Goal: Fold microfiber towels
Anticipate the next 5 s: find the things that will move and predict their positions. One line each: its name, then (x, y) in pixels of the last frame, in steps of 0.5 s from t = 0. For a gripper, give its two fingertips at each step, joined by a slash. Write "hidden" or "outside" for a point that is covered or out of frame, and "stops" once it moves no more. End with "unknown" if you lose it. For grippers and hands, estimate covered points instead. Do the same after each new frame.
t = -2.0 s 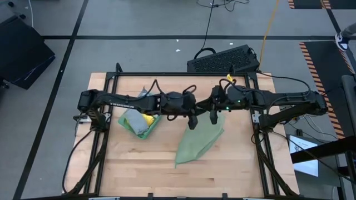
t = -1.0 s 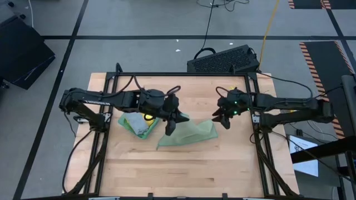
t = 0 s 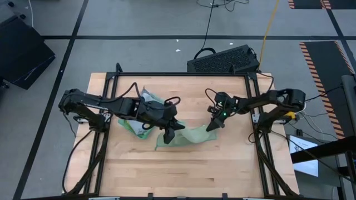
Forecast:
light green microfiber towel: (186, 136) (187, 137) (186, 140) (186, 140) (186, 141) (187, 140) (188, 137) (190, 141) stops
robot's left gripper: (185, 127)/(185, 127) (178, 139)/(178, 140) (172, 146)/(172, 146) (170, 146)/(170, 146) (170, 142)/(170, 143) (167, 137)/(167, 138) (165, 131)/(165, 131) (168, 139)/(169, 140) stops
robot's right gripper: (206, 131)/(206, 130) (206, 125)/(206, 125) (199, 125)/(202, 123) (191, 130)/(193, 129) (195, 137)/(195, 136) (197, 137)/(197, 137) (215, 140)/(215, 140) (227, 151)/(228, 149) (207, 124)/(212, 123) (202, 128)/(206, 127) (203, 127)/(203, 126)

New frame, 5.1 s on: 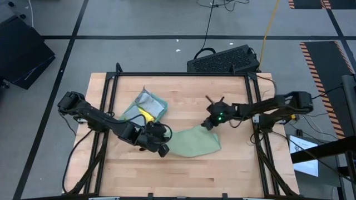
light green microfiber towel: (190, 142) (192, 130) (195, 131) (201, 138) (207, 143) (208, 137) (208, 146) (206, 150) (204, 146) (201, 143) (200, 139)
robot's left gripper: (169, 138)/(170, 138) (174, 127)/(174, 128) (175, 134)/(175, 134) (172, 125)/(172, 125) (178, 128)/(178, 129) (187, 113)/(187, 113) (185, 131)/(185, 131) (190, 111)/(190, 111) (186, 110)/(186, 111) (181, 128)/(181, 128) (183, 124)/(184, 124)
robot's right gripper: (201, 126)/(201, 125) (212, 110)/(212, 110) (228, 108)/(228, 108) (237, 137)/(237, 137) (239, 138)/(239, 138) (239, 134)/(239, 134) (258, 159)/(258, 159) (248, 127)/(248, 127) (231, 125)/(231, 125) (228, 135)/(228, 135) (226, 131)/(226, 131)

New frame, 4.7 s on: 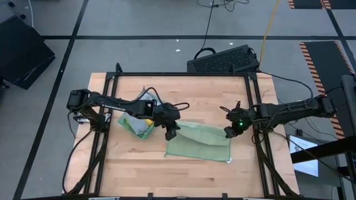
robot's left gripper: (180, 128)/(180, 129) (187, 118)/(188, 118) (187, 115)/(187, 116) (182, 124)/(182, 124) (183, 129)/(183, 129) (183, 131)/(184, 132) (183, 132)/(183, 132) (182, 138)/(182, 138) (182, 140)/(182, 140) (181, 141)/(181, 141) (179, 145)/(180, 148)
robot's right gripper: (226, 138)/(226, 138) (227, 125)/(227, 125) (229, 112)/(229, 112) (231, 121)/(231, 121) (227, 130)/(227, 130) (227, 138)/(227, 138) (225, 142)/(225, 142) (227, 148)/(227, 148) (226, 149)/(227, 149) (226, 150)/(227, 150) (227, 154)/(230, 153)

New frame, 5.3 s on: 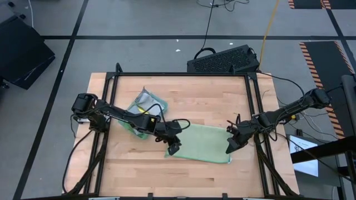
robot's left gripper: (180, 142)/(181, 145) (180, 140)/(181, 143) (180, 139)/(181, 142) (178, 149)/(181, 150) (162, 150)/(170, 149) (167, 150)/(175, 150) (168, 149)/(175, 149) (164, 151)/(169, 151) (167, 152)/(168, 152) (166, 150)/(167, 150) (167, 149)/(167, 149)
robot's right gripper: (226, 154)/(229, 153) (215, 138)/(216, 139) (215, 128)/(217, 128) (220, 134)/(221, 132) (224, 137)/(224, 134) (224, 138)/(224, 135) (213, 135)/(213, 132) (196, 134)/(196, 132) (188, 126)/(188, 123) (176, 123)/(177, 119) (173, 124)/(174, 119)

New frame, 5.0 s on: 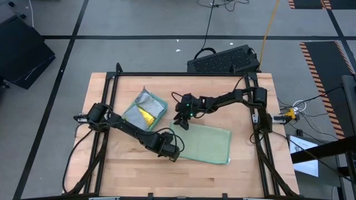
light green microfiber towel: (198, 142) (198, 142) (200, 143) (201, 144) (202, 144) (203, 144) (205, 143) stops
robot's left gripper: (167, 149)/(167, 149) (167, 150)/(167, 150) (167, 149)/(170, 150) (163, 143)/(169, 146) (165, 138)/(173, 141) (164, 133)/(172, 138) (161, 130)/(170, 135) (174, 130)/(181, 135) (178, 128)/(186, 137) (177, 130)/(185, 140) (176, 136)/(182, 145)
robot's right gripper: (173, 124)/(174, 119) (174, 129)/(174, 125) (176, 129)/(176, 129) (179, 126)/(179, 126) (180, 127)/(180, 127) (181, 127)/(181, 127) (186, 128)/(186, 128) (195, 128)/(195, 128) stops

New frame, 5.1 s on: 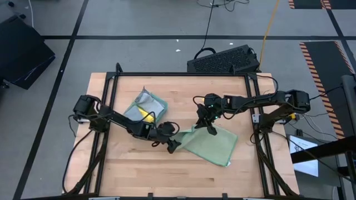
light green microfiber towel: (207, 143) (207, 143) (207, 143) (206, 143) (206, 143) (206, 143) (206, 143) (205, 142) (201, 140) (200, 141) (195, 128)
robot's left gripper: (176, 136)/(181, 144) (174, 138)/(177, 144) (174, 144)/(178, 151) (175, 139)/(175, 140) (168, 135)/(174, 144) (172, 133)/(177, 143) (175, 140)/(176, 143) (176, 145)/(176, 145) (189, 134)/(189, 134) (181, 127)/(181, 128) (184, 112)/(184, 113)
robot's right gripper: (194, 128)/(194, 128) (194, 128)/(194, 128) (193, 127)/(193, 127) (193, 126)/(193, 126) (193, 126)/(193, 126) (193, 126)/(193, 126) (193, 126)/(193, 126) (194, 125)/(194, 125) (205, 128)/(205, 128) (209, 133)/(209, 133) (204, 111)/(204, 111)

